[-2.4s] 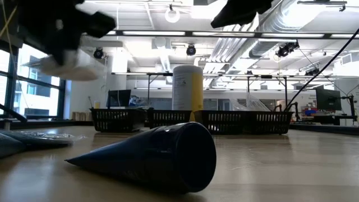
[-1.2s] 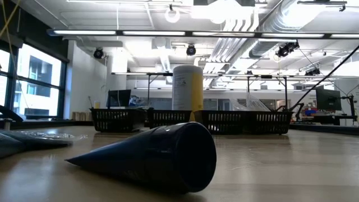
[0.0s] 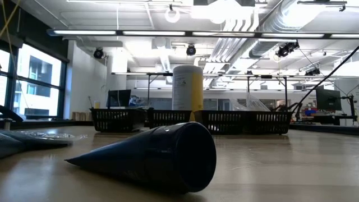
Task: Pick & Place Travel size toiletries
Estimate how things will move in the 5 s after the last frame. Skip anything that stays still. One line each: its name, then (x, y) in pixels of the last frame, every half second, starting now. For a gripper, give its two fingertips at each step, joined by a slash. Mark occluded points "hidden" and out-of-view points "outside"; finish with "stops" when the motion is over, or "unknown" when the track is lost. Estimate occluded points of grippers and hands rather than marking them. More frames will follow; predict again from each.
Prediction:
white cotton pads in plastic wrap: hidden hidden hidden hidden hidden hidden hidden hidden hidden (179, 11) (204, 55)
robot's right gripper: outside outside outside outside outside outside outside outside outside outside (205, 53)/(206, 53)

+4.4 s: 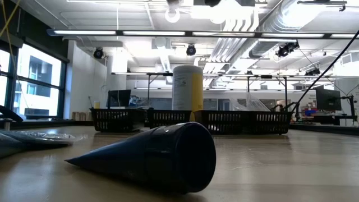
white cotton pads in plastic wrap: (174, 1) (197, 50) (228, 75) (240, 91) (249, 105) stops
robot's right gripper: outside (199, 45)/(200, 45) (229, 71)/(230, 71) (244, 84)/(245, 83) (249, 101)/(251, 101) (237, 91)/(244, 90) (230, 52)/(236, 54) (223, 20)/(226, 26) outside/(221, 7) outside/(214, 3) (207, 0)/(207, 11)

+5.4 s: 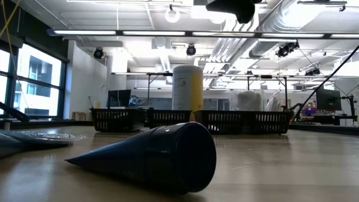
black hairbrush in clear bag: (37, 139) (37, 139) (37, 139) (39, 139) (40, 139) (41, 139) (39, 138) (36, 138) (32, 131) (28, 112) (39, 91)
robot's left gripper: outside outside outside outside outside outside outside outside outside (16, 68)/(16, 68) (48, 43)/(48, 43)

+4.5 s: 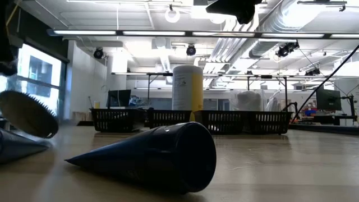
black hairbrush in clear bag: (27, 114) (38, 92) (49, 72) (75, 57) (103, 58) (115, 72) (123, 85) (127, 90) (127, 103) (128, 113) (128, 113)
robot's left gripper: (14, 70)/(14, 70) (44, 45)/(44, 45) (62, 22)/(62, 22) (75, 6)/(75, 6) (108, 26)/(108, 26) (124, 44)/(124, 44) (127, 63)/(127, 63) (131, 69)/(131, 69) (131, 68)/(131, 70) (132, 67)/(132, 71) (154, 54)/(153, 58)

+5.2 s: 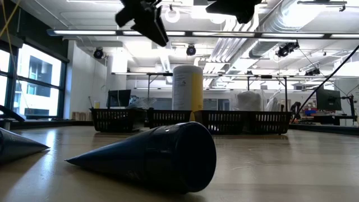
robot's left gripper: (164, 43)/(162, 46) (159, 35)/(153, 39) (152, 35)/(143, 37) (129, 13)/(111, 14) outside outside outside outside (48, 76)/outside (3, 118)/outside (22, 156)/outside

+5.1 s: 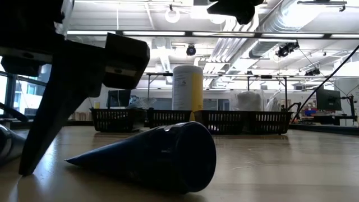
dark blue squeeze tube: (10, 145) (10, 144) (11, 144) (12, 144) (12, 144) (52, 113) (91, 81) (147, 56) (192, 51) (214, 65) (220, 80)
robot's left gripper: (13, 163)/outside (3, 163)/outside outside outside outside (52, 116)/(10, 115) (91, 87)/(70, 85) (168, 53)/(159, 55) (204, 38)/(203, 39) (226, 55)/(228, 55) (229, 75)/(233, 74)
robot's right gripper: outside/(207, 10) (209, 1)/(207, 12) (209, 1)/(208, 13) (209, 2)/(208, 13) (209, 2)/(208, 13) (210, 1)/(208, 12) (212, 5)/(210, 16) outside/(226, 4) outside stops

